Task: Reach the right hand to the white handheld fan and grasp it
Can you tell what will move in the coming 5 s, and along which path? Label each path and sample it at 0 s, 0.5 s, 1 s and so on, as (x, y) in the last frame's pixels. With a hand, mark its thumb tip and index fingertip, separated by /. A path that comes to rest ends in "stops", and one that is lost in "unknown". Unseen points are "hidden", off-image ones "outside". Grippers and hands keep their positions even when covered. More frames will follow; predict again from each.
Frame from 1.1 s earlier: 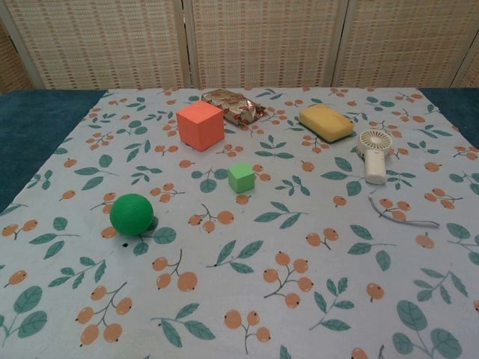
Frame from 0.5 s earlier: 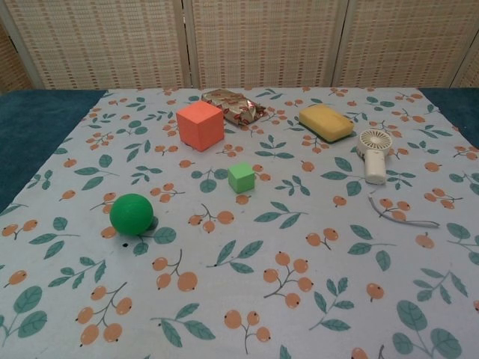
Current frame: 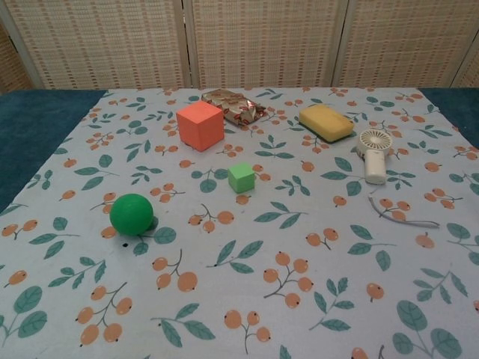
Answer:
right robot hand: outside (458, 193)/(414, 147) (437, 190)/(387, 146) (435, 184)/(389, 141) (428, 185)/(386, 144) (417, 189)/(378, 150) (411, 190)/(373, 150) (414, 191)/(375, 150) (417, 193)/(378, 150) (422, 194)/(381, 150) (426, 194)/(379, 150)

